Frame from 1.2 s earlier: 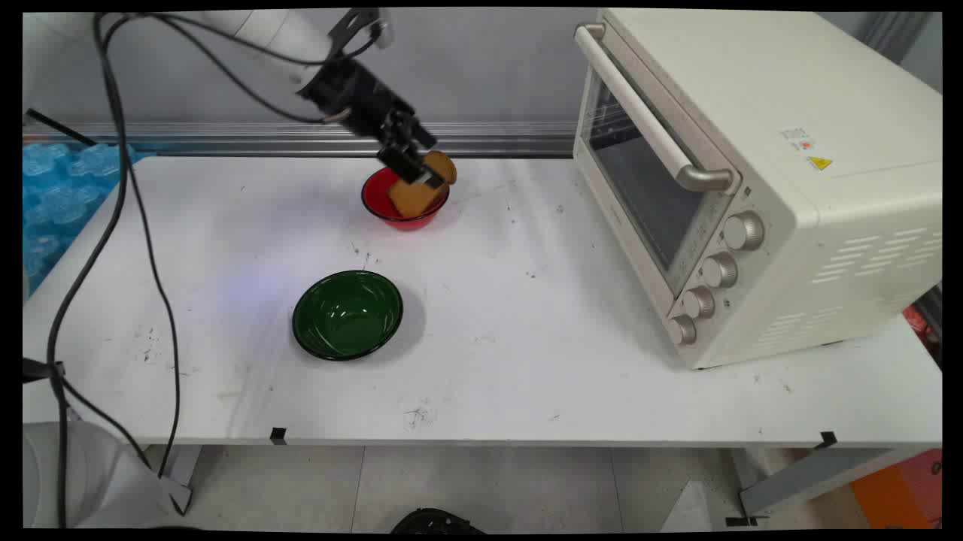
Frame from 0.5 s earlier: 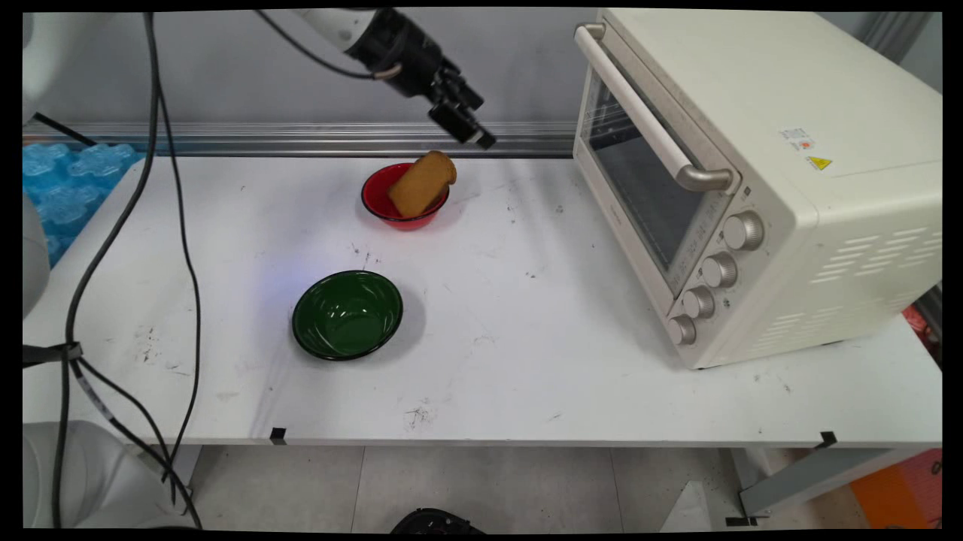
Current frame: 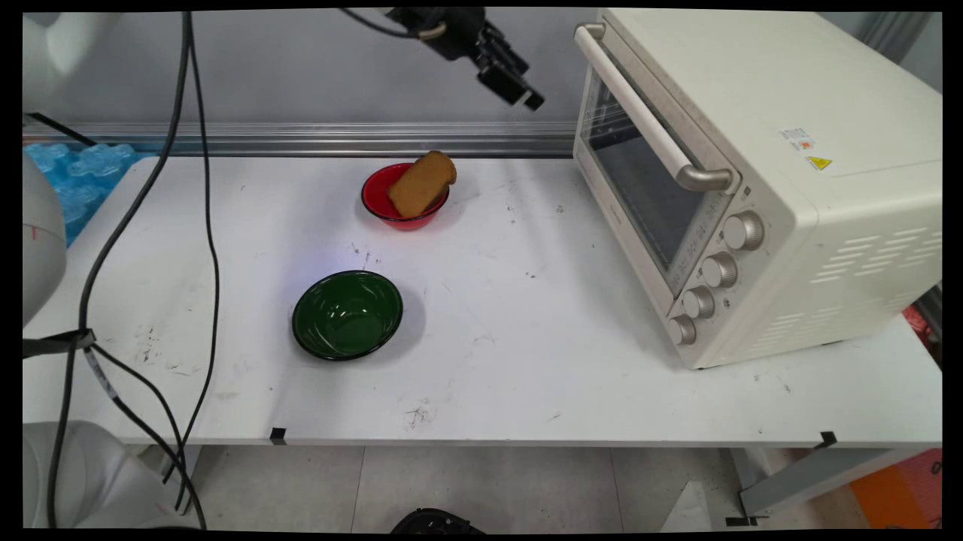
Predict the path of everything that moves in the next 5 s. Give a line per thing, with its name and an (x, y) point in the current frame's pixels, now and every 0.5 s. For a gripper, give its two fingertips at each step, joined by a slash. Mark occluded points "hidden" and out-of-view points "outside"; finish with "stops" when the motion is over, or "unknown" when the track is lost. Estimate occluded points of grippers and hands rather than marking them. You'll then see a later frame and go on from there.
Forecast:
oven door with glass window and handle: (648, 162) (648, 162) (648, 162) (648, 162) (648, 162) (648, 162) (644, 164) (633, 168) (618, 173) (596, 182) (578, 191)
black robot gripper: (539, 105)/(525, 68) (571, 72)/(559, 48) (602, 54)/(589, 39) (626, 57)/(612, 46) (641, 70)/(627, 62) (648, 85)/(632, 82) (644, 96)/(629, 95) (627, 110)/(613, 113) (603, 128)/(591, 137) (576, 153)/(560, 153) (550, 175)/(533, 177)

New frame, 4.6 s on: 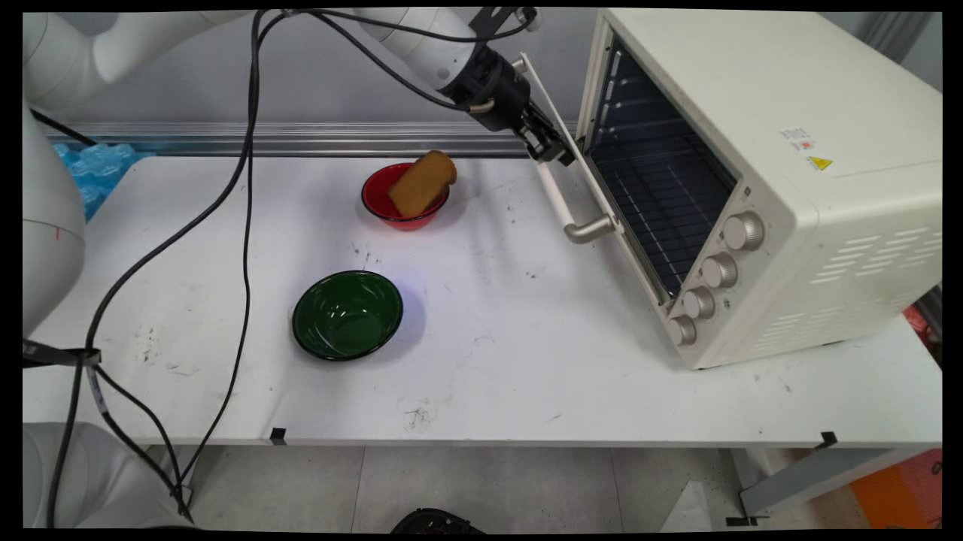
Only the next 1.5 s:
oven door with glass window and handle: (591, 183) (575, 193) (562, 206) (548, 221)
black robot gripper: (570, 158)/(554, 156) (545, 179)/(528, 182) (519, 203)/(503, 208) (491, 224)/(474, 230)

